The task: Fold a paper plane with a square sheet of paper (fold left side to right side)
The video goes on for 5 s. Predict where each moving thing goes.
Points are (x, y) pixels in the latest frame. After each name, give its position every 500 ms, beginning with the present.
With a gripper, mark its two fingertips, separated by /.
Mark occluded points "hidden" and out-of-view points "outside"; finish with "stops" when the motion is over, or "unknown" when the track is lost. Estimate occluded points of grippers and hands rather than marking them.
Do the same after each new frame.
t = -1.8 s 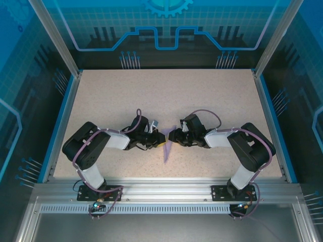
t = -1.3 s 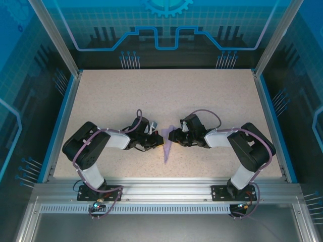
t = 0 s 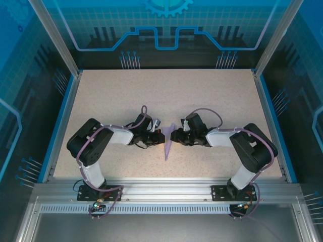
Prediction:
robot's left gripper: (165, 141)/(165, 141) (165, 141)/(165, 141) (165, 141)/(165, 141) (165, 140)/(165, 140) (160, 138)/(166, 137) (159, 147)/(165, 147) (162, 154)/(168, 155) (163, 154)/(169, 155) stops
robot's right gripper: (171, 138)/(174, 140) (168, 129)/(170, 130) (169, 132)/(171, 132) (171, 135)/(173, 135) stops

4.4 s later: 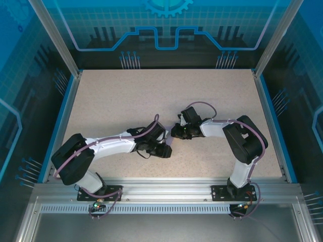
robot's left gripper: (164, 154)/(169, 155) (164, 154)/(169, 155) (165, 155)/(168, 156) (165, 157)/(167, 157) (166, 158)/(167, 159) (167, 159)/(167, 159) (166, 160)/(168, 160) (164, 157)/(167, 157) (171, 151)/(174, 152) stops

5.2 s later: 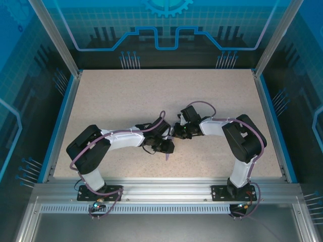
robot's right gripper: (172, 135)/(173, 136) (172, 136)/(174, 136) (172, 135)/(173, 135) (176, 140)/(177, 140) (171, 142)/(172, 142) (170, 142)/(170, 142) (170, 142)/(171, 142) (172, 138)/(173, 138) (175, 131)/(175, 131) (177, 125)/(178, 125) (181, 117)/(182, 117)

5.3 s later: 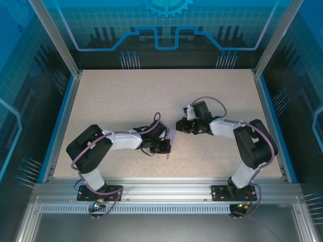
robot's left gripper: (169, 151)/(169, 151) (168, 152)/(168, 152) (170, 152)/(170, 152) (169, 156)/(169, 156) (169, 157)/(169, 157) (167, 159)/(167, 159) (168, 156)/(168, 156) (167, 158)/(168, 158) (163, 151)/(168, 150) (136, 135)/(149, 133) (133, 138)/(146, 135)
robot's right gripper: (175, 128)/(176, 128) (169, 139)/(169, 139) (169, 139)/(170, 139) (169, 139)/(170, 139) (170, 139)/(170, 139) (170, 139)/(170, 139) (169, 139)/(170, 139) (169, 139)/(170, 139) (171, 129)/(177, 129) (168, 136)/(180, 135) (170, 139)/(174, 139)

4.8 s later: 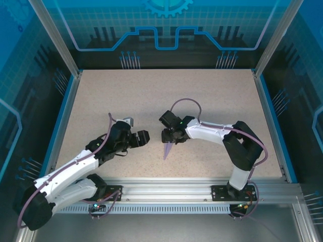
purple paper plane: (170, 139) (167, 138) (165, 138) (168, 142) (169, 142) (169, 142) (169, 142) (171, 139) (174, 124) (177, 114) (177, 114)
robot's left gripper: (134, 138)/(147, 135) (131, 138)/(145, 135) (123, 135)/(138, 132) stops
robot's right gripper: (166, 139)/(175, 138) (169, 138)/(169, 138) (160, 137)/(160, 137) (176, 143)/(176, 143) (173, 140)/(180, 139) (171, 150)/(177, 148) (170, 151)/(175, 149) (171, 151)/(173, 151) (175, 128)/(175, 128) (175, 120)/(177, 120) (176, 122)/(179, 122)

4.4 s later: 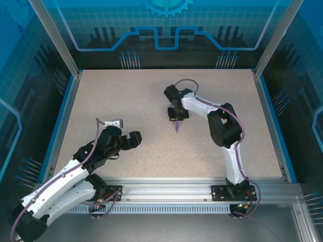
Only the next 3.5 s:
robot's left gripper: (122, 138)/(138, 135) (122, 137)/(138, 134) (121, 134)/(138, 130) (106, 122)/(124, 117) (99, 120)/(117, 117) (104, 115)/(122, 114) (106, 114)/(123, 114) (107, 113)/(123, 113)
robot's right gripper: (176, 120)/(177, 120) (176, 121)/(178, 121) (175, 120)/(182, 119) (193, 117)/(209, 115) (221, 130)/(241, 132) (221, 125)/(239, 127) (211, 116)/(228, 114) (209, 114)/(225, 112)

